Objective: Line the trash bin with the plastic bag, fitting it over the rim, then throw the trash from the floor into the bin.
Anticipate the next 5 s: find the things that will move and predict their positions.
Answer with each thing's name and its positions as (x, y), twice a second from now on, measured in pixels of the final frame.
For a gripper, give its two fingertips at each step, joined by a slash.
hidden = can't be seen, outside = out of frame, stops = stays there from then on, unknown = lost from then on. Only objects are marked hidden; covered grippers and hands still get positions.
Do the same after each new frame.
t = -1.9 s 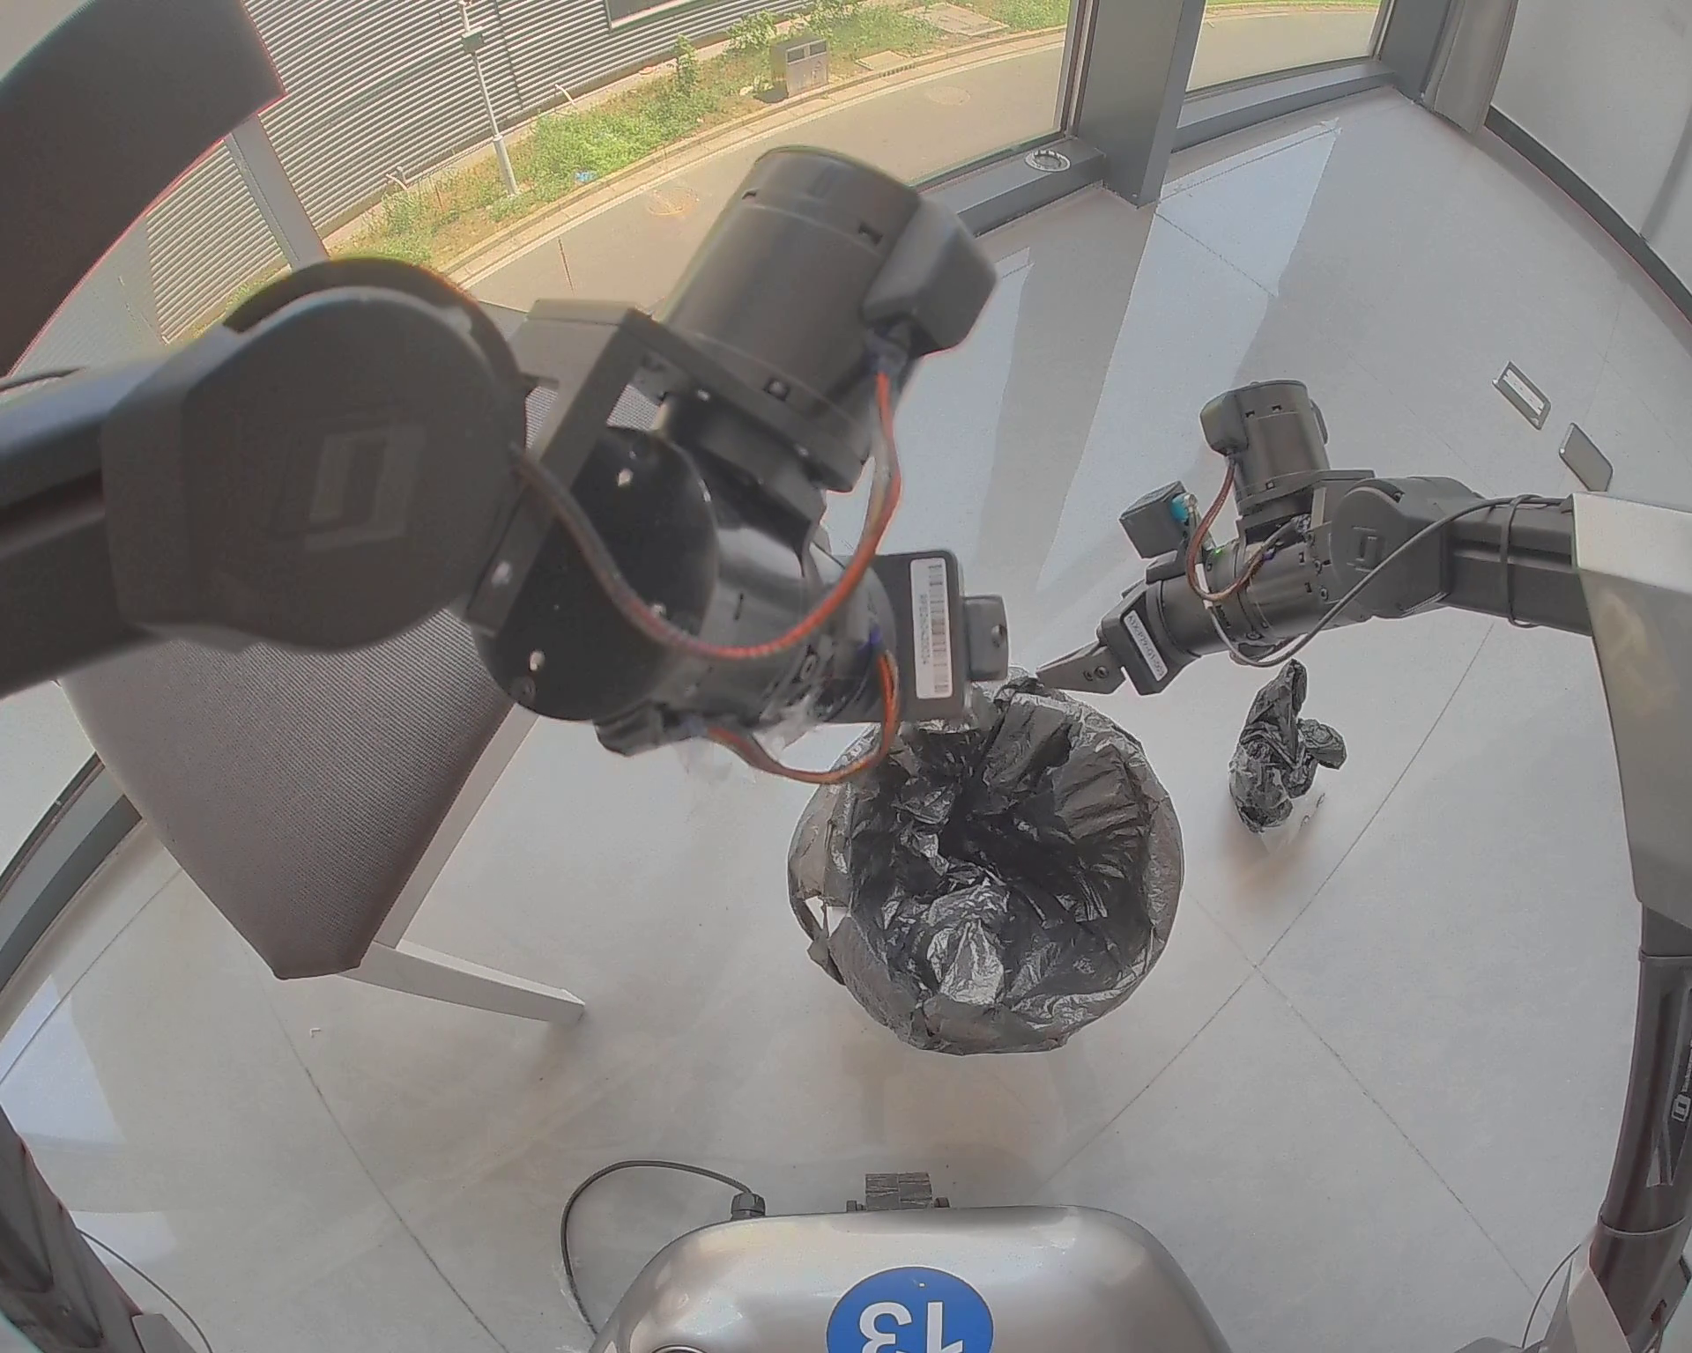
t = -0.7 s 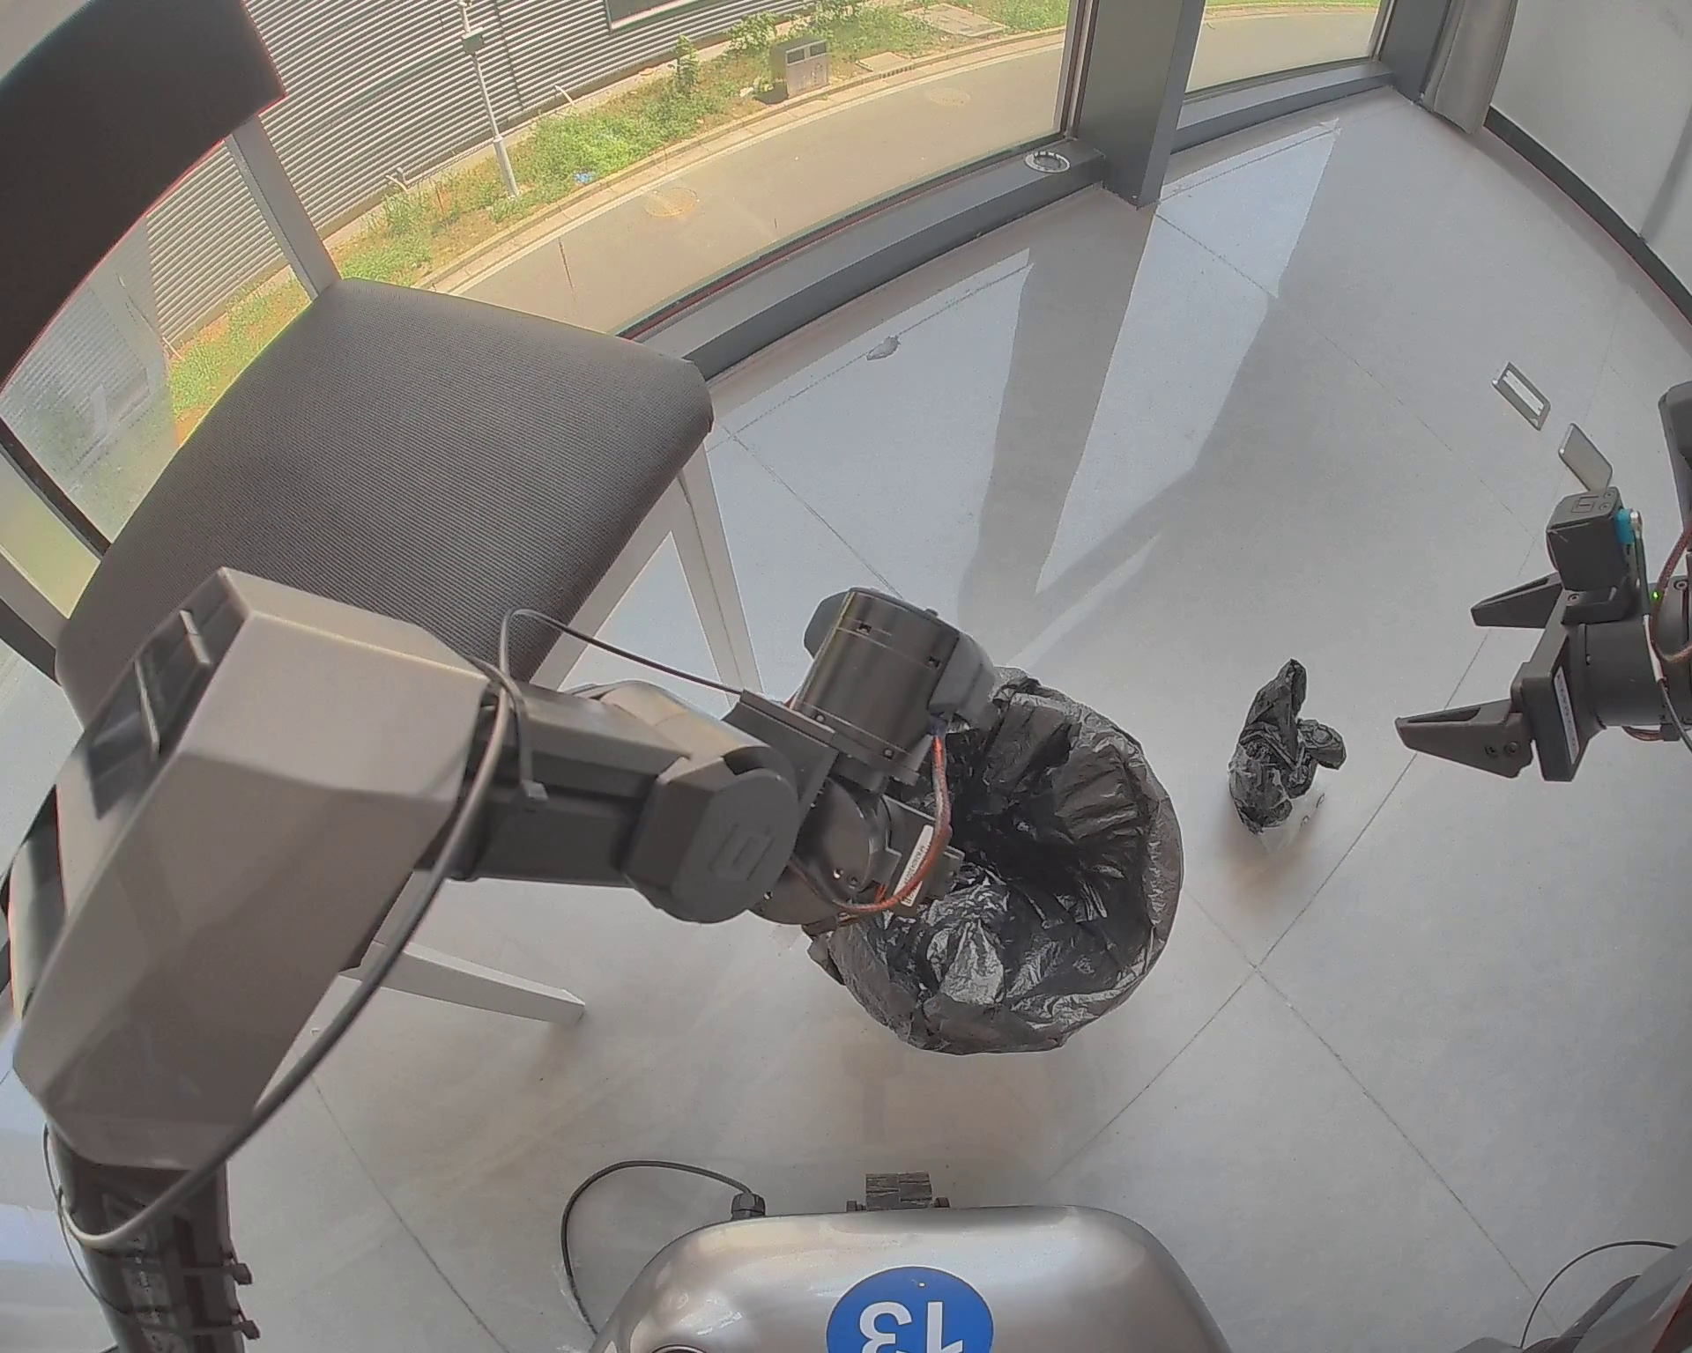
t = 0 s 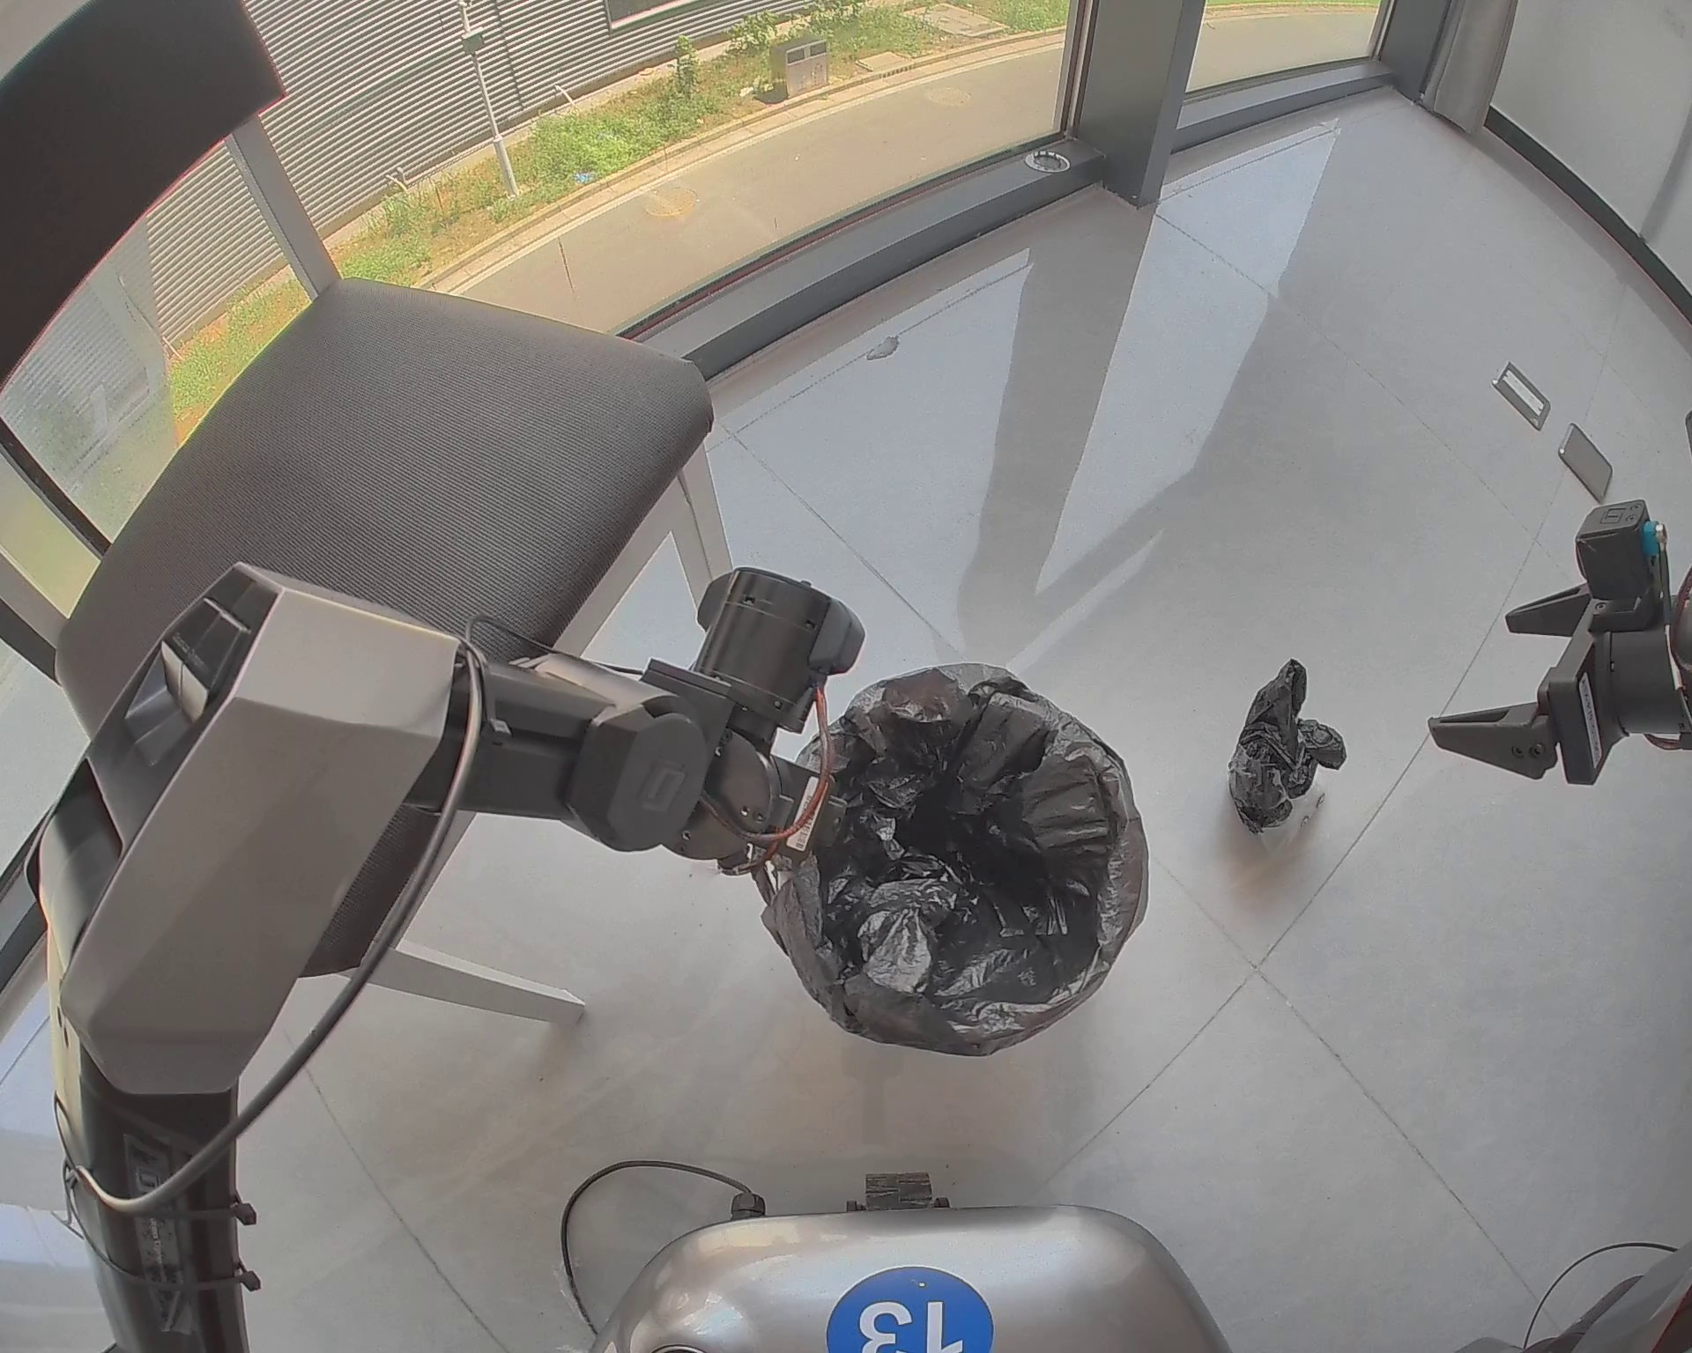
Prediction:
small crumpled black trash bag: (1279, 751) (1279, 751) (1279, 751) (1279, 751) (1279, 751) (1279, 751) (1277, 769) (1286, 692) (1287, 573) (1214, 693) (1106, 820)
robot's left gripper: (681, 762)/(814, 814) (724, 750)/(868, 798) (760, 722)/(920, 769) (769, 672)/(943, 712) (768, 602)/(949, 628) (754, 583)/(933, 604) (752, 575)/(928, 593) (745, 580)/(923, 599) (716, 680)/(888, 728) (662, 696)/(829, 758) (639, 668)/(809, 727)
robot's right gripper: (1437, 720)/(1511, 623) (1440, 746)/(1515, 652) (1426, 763)/(1504, 685) (1372, 745)/(1451, 684) (1318, 746)/(1393, 695) (1266, 757)/(1339, 713) (1277, 779)/(1281, 777) (1300, 698)/(1304, 695) (1303, 553)/(1308, 551) (1216, 742)/(1220, 736) (1101, 879)/(1103, 872)

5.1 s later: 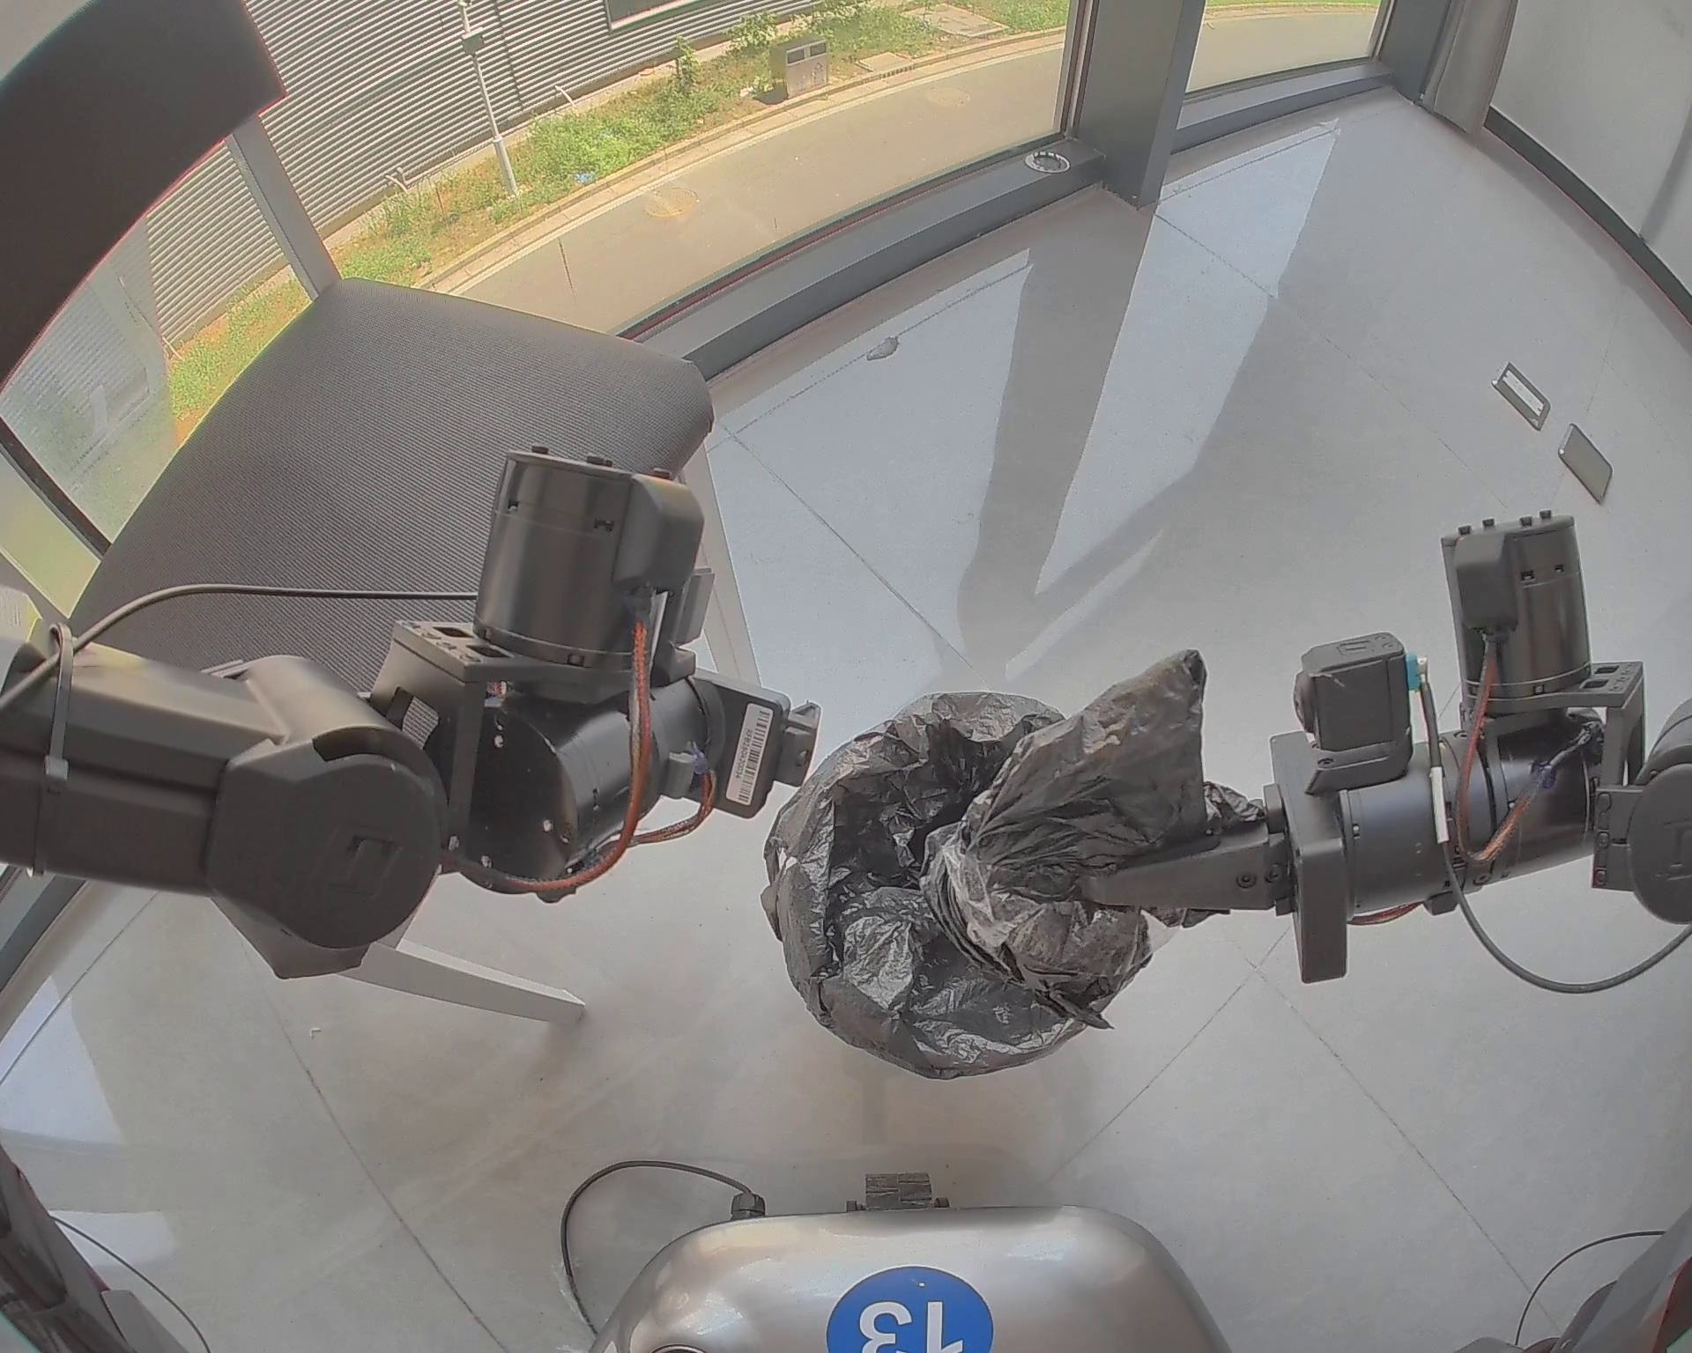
small crumpled black trash bag: (1084, 843) (1044, 845) (982, 875) (923, 917) stops
robot's left gripper: (638, 665)/(808, 723) (645, 652)/(817, 706) (645, 664)/(815, 715) (650, 695)/(821, 748) (640, 763)/(810, 828) (516, 817)/(695, 885) (175, 888)/(337, 967) outside/(73, 1084) outside/(52, 1274) outside/(117, 1183) (150, 1169)/(287, 1285)
robot's right gripper: (1087, 883)/(1088, 877) (1067, 871)/(1069, 866) (1032, 920)/(1058, 844) (1038, 888)/(1090, 811) (1157, 863)/(1247, 765) (1363, 872)/(1469, 770) (1620, 1036)/outside (1659, 1105)/outside (1608, 1112)/outside stops

